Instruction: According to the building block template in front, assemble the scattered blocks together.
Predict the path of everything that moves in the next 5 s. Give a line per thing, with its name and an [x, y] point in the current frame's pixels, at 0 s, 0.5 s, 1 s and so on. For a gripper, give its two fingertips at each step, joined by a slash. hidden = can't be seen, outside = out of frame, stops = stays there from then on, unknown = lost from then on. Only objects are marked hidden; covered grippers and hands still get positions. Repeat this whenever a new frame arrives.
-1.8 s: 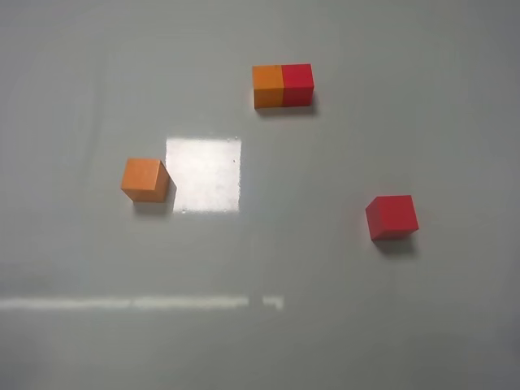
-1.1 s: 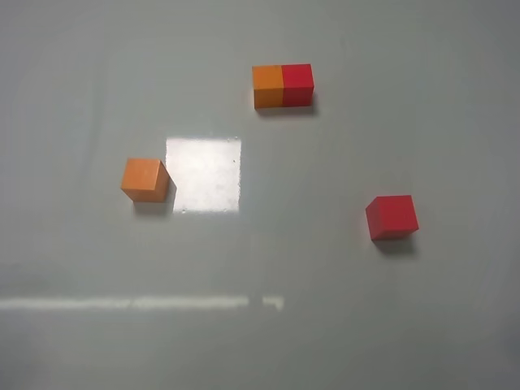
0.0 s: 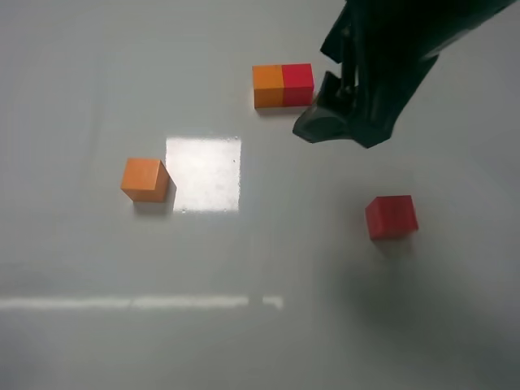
orange cube: [145, 180] [145, 180] hidden hidden [145, 180] [150, 181] hidden [297, 209] [320, 212] [334, 215] [344, 220]
black robot gripper: [299, 132]/[324, 52] [166, 177]/[171, 108] [140, 200]/[148, 136] [140, 204]/[149, 145] [140, 207]/[149, 154] [147, 199]/[153, 168] [177, 194]/[183, 161] [261, 230]/[264, 187] [301, 238]/[303, 197] [314, 241]/[315, 201] [325, 244]/[325, 204]

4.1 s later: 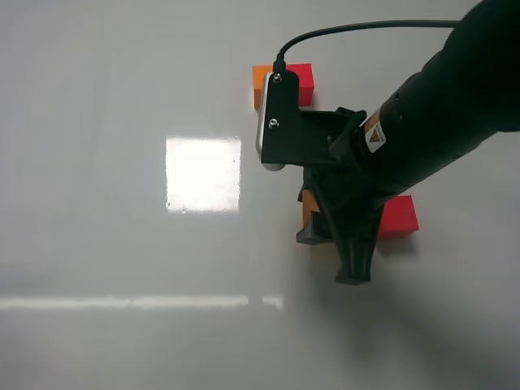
orange cube: [325, 212] [335, 216] [345, 220] [355, 226] [359, 217] [360, 215] [359, 216] [359, 217] [359, 217] [359, 217] [358, 213]
black robot gripper: [305, 238]/[307, 197] [316, 241]/[317, 201] [326, 244]/[327, 205] [336, 249]/[336, 210] [339, 239]/[339, 201] [340, 238]/[340, 199] [338, 240]/[338, 197] [336, 247]/[336, 191] [350, 251]/[350, 190] [365, 254]/[365, 189] [368, 246]/[371, 188]

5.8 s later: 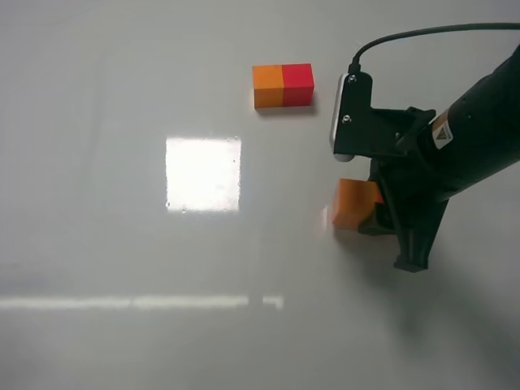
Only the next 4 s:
orange cube: [356, 204] [301, 173] [251, 171] stops
red cube: [392, 208] [373, 180] hidden hidden hidden hidden [284, 172] stops
black robot gripper: [366, 229]/[373, 188] [316, 200]/[320, 156] [272, 194]/[272, 157] [269, 197]/[269, 160] [270, 194]/[271, 154] [281, 172]/[287, 117] [309, 99]/[329, 41] outside outside

